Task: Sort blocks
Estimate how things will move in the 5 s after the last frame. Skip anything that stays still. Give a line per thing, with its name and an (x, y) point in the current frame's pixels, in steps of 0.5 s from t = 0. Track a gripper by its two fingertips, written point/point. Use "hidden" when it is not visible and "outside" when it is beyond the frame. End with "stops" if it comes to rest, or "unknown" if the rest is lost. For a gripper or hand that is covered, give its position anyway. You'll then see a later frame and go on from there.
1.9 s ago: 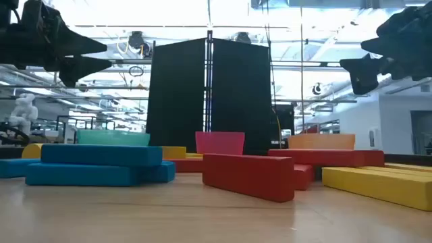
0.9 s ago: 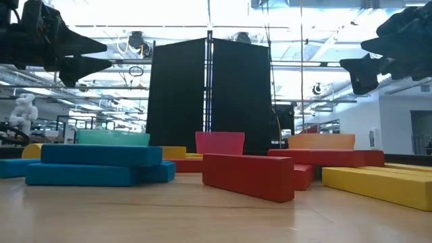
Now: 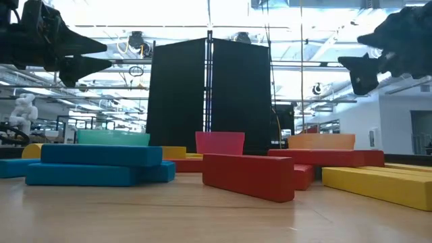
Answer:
robot's left gripper: (111, 65)/(107, 50) (111, 52)/(109, 39) (97, 2)/outside outside outside outside outside (110, 12)/outside (110, 23)/(114, 4) (112, 29)/(117, 13) (112, 29)/(116, 13)
robot's right gripper: (356, 40)/(337, 60) outside outside outside (327, 2)/(323, 28) (420, 63)/(391, 83) outside/(407, 118) outside/(384, 126) outside/(383, 134) outside/(396, 153) outside/(391, 175)

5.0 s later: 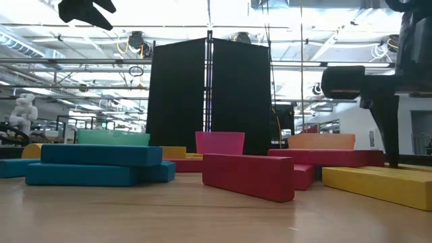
yellow block: (417, 171) (427, 172) (415, 170) (350, 83) (315, 63) (319, 96) (322, 122) hidden hidden hidden hidden
robot's right gripper: outside/(391, 175) outside/(406, 188) (425, 189)/(401, 185) (331, 78)/(326, 84) (306, 61)/(310, 63) (310, 96)/(315, 96) (313, 132)/(318, 132) (310, 130)/(323, 129) (267, 57)/(269, 71) (281, 80)/(272, 90) (290, 114)/(268, 110)

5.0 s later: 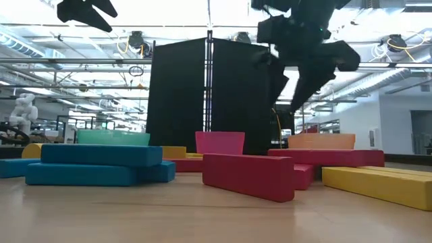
yellow block: hidden hidden hidden (301, 133) (286, 76) (321, 90) (323, 124) hidden hidden hidden hidden
robot's left gripper: (112, 31)/(118, 17) (110, 33)/(116, 20) (110, 33)/(116, 20) (110, 33)/(116, 19) (111, 32)/(117, 19) (112, 32)/(118, 19) (112, 32)/(119, 20) (112, 32)/(119, 20) (112, 32)/(119, 20) (110, 33)/(117, 22) (104, 39)/(113, 28)
robot's right gripper: (290, 114)/(268, 110) (318, 155)/(285, 150) (317, 172)/(299, 169) (300, 141)/(289, 140) (280, 72)/(278, 73) (317, 98)/(322, 99) (315, 135)/(321, 135) (310, 133)/(324, 134) (246, 45)/(250, 57) (203, 63)/(204, 72) (196, 103)/(205, 110)

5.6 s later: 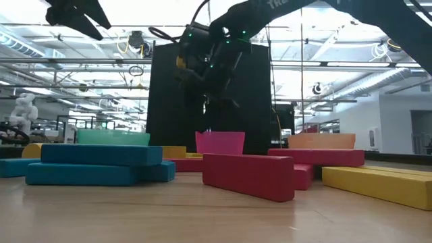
yellow block: (200, 157) (200, 157) (200, 157) (200, 157) (199, 156) (228, 141) (277, 117) (316, 97) hidden hidden hidden
robot's right gripper: (183, 125)/(198, 131) (183, 126)/(199, 131) (186, 148)/(203, 150) (184, 161)/(199, 162) (194, 163)/(200, 163) (191, 110)/(196, 112) (267, 62)/(268, 64) (326, 107)/(331, 107) (319, 136)/(325, 137) (312, 142)/(328, 142) (277, 87)/(288, 96)

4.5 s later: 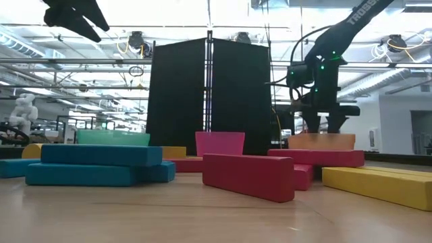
yellow block: (402, 180) (402, 180) (402, 180) (402, 180) (402, 180) (401, 178) (399, 172) (392, 151) (378, 105) (365, 60) (353, 44)
red block: (316, 158) (316, 158) (316, 158) (316, 158) (316, 158) (315, 157) (312, 155) (309, 154) (306, 155) (303, 157) (302, 157)
robot's right gripper: (312, 142)/(328, 142) (277, 87)/(288, 96) outside/(275, 20) (330, 61)/(333, 76) (351, 90)/(373, 108) (379, 140)/(410, 157) (395, 170)/outside (394, 187)/outside outside (408, 114)/(411, 115) (338, 43)/(340, 44)

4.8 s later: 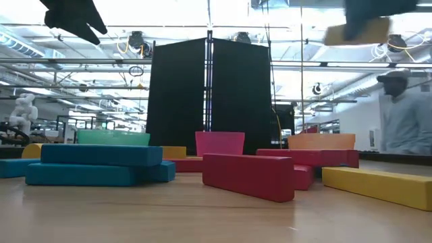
yellow block: (357, 32) (347, 63) (338, 93) (328, 121) hidden hidden hidden hidden hidden hidden hidden
robot's right gripper: (351, 44)/(353, 46) (339, 48)/(341, 49) (318, 91)/(321, 91) (325, 125)/(327, 125) (324, 147)/(327, 146) (305, 120)/(315, 121) (281, 42)/(283, 55) (315, 52)/(329, 72) (336, 95)/(354, 109) (365, 132)/(387, 146) (332, 140)/(370, 153)

